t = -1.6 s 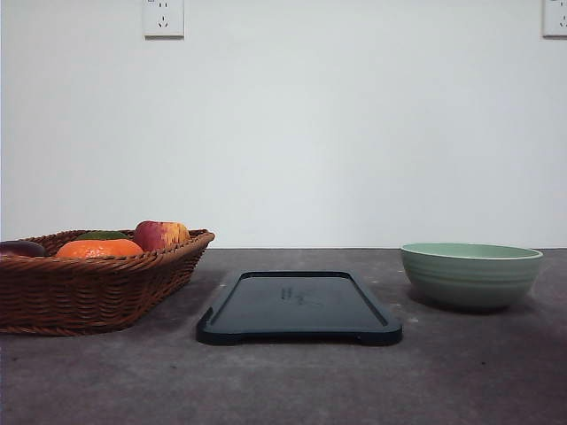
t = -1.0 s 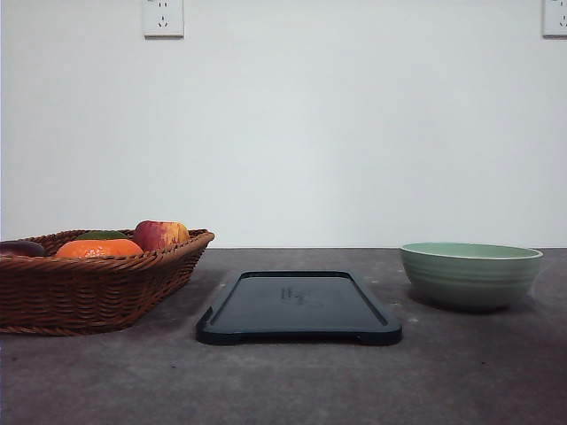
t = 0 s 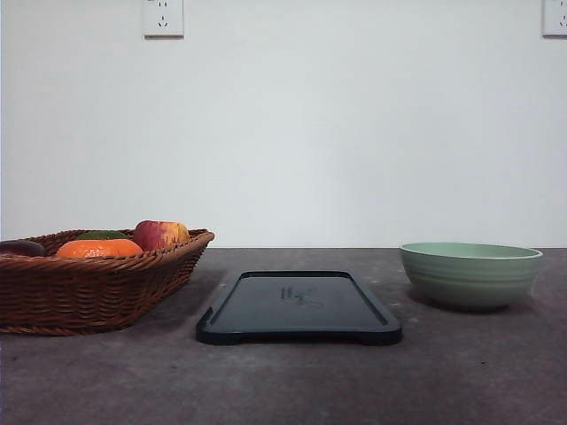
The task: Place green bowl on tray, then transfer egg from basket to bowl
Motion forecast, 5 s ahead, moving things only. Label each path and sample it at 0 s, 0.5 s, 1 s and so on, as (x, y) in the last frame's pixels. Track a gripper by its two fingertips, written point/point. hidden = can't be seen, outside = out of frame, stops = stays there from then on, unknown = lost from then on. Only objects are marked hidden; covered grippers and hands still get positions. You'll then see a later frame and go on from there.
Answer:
green bowl: (471, 275) (471, 275) (471, 275) (471, 275) (471, 275) (471, 275) (477, 271) (397, 171) (314, 228) (295, 251) (293, 264)
robot's left gripper: outside outside outside/(5, 111) stops
robot's right gripper: outside (556, 158)/(557, 158) (544, 163)/outside outside (525, 215)/(550, 220) (515, 261)/(535, 265) (530, 271)/(530, 271) (438, 170)/(438, 170) (348, 225)/(348, 225) (336, 247)/(336, 247) (324, 263)/(346, 267)

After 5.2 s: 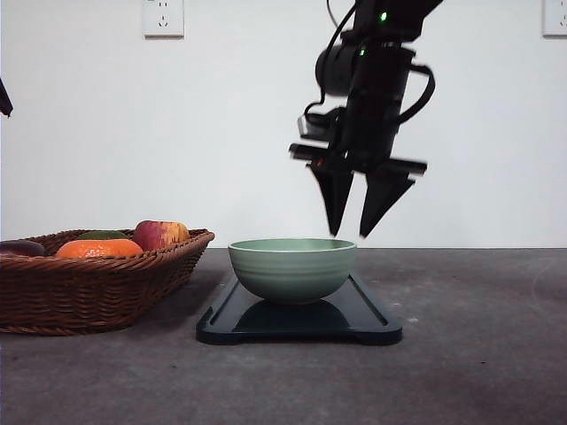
brown egg: hidden hidden hidden hidden hidden hidden hidden hidden (108, 226) (201, 192) (286, 189)
robot's left gripper: outside/(5, 111) outside/(2, 115) outside outside/(32, 123) (85, 203)/(117, 196) (102, 245)/(137, 240) (101, 278)/(136, 273) (110, 277)/(125, 275) (104, 208)/(119, 205) (207, 128)/(220, 121) (294, 188)/(308, 185)
robot's right gripper: (332, 241)/(353, 243) (338, 180)/(359, 184) (409, 175)/(432, 178) (447, 172)/(470, 176) (444, 168)/(467, 172) stops

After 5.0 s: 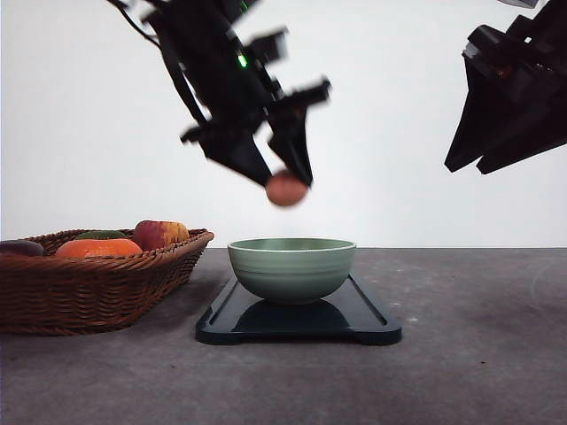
brown egg: (286, 189) (289, 229) (291, 261) hidden hidden hidden hidden hidden hidden hidden hidden
robot's left gripper: (294, 188)/(308, 185) (300, 264)/(315, 263) (303, 278)/(318, 277) (291, 273)/(323, 272) (283, 202)/(314, 197) (214, 177)/(245, 169) (59, 175)/(95, 167) (25, 177)/(26, 177) (24, 179)/(24, 179) outside outside
robot's right gripper: (444, 169)/(467, 173) (447, 173)/(470, 176) (447, 173)/(470, 177) (447, 173)/(471, 177) (453, 180)/(476, 184) (453, 180)/(476, 184) (453, 180)/(476, 184) (468, 186)/(469, 187) (463, 185)/(465, 185) stops

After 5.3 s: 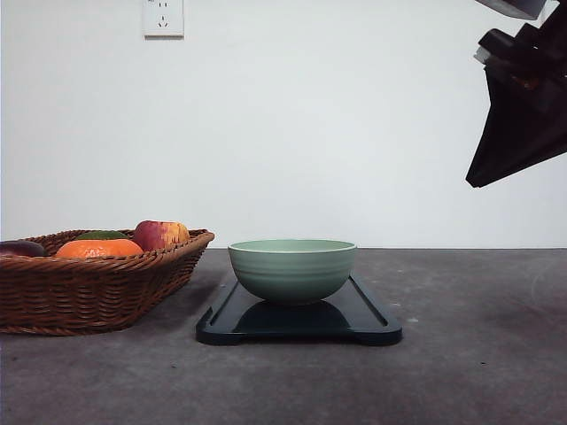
robot's right gripper: (463, 185)/(465, 185) (463, 185)/(465, 185) (479, 147)/(481, 147) outside outside stops

